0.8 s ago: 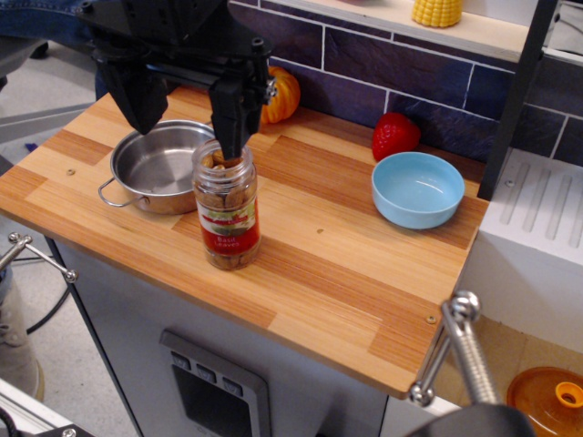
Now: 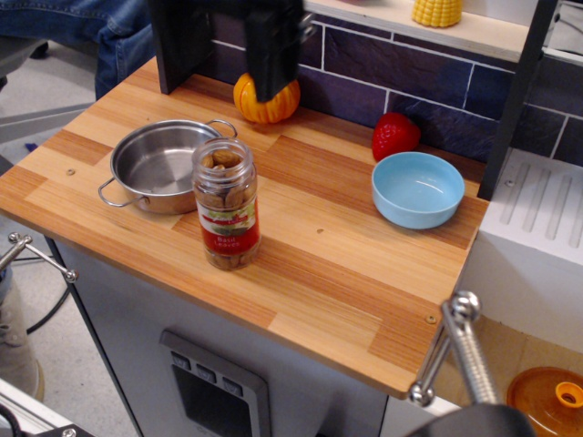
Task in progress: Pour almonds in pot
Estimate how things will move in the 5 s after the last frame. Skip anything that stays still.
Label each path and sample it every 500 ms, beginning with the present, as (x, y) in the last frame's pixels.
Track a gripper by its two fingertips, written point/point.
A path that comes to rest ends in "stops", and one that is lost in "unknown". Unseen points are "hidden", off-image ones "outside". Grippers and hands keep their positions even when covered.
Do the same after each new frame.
clear jar with red label: (228, 206) (228, 206) (228, 206) (228, 206) (228, 206) (204, 212) (184, 208) (233, 188) (261, 158) (249, 125) (240, 106)
brown almonds: (228, 211) (228, 211) (228, 211) (228, 211) (228, 211) (205, 218) (185, 214) (236, 193) (265, 162) (252, 127) (216, 134)
black robot gripper: (185, 75)/(267, 98) (262, 60)/(310, 110) (320, 102)/(329, 163) (311, 131)/(306, 188) (250, 147)/(240, 202) (205, 155)/(183, 220) (187, 153)/(157, 220) (225, 148)/(206, 200) (248, 130)/(232, 169) (238, 105)/(219, 141) (228, 93)/(209, 129)

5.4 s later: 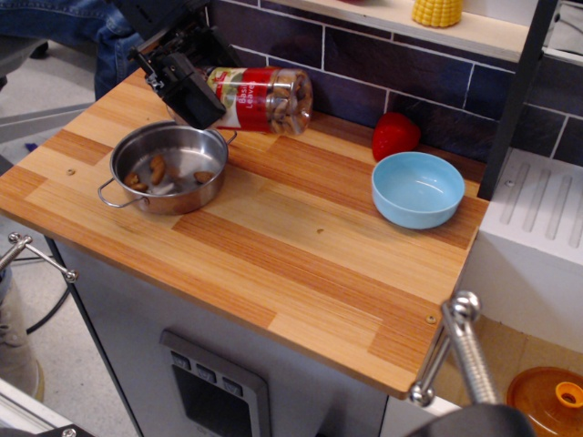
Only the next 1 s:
clear jar with red label: (240, 100) (243, 74) (227, 55)
black robot gripper: (230, 89)/(210, 125) (234, 71)/(218, 103) (217, 56)/(201, 89)

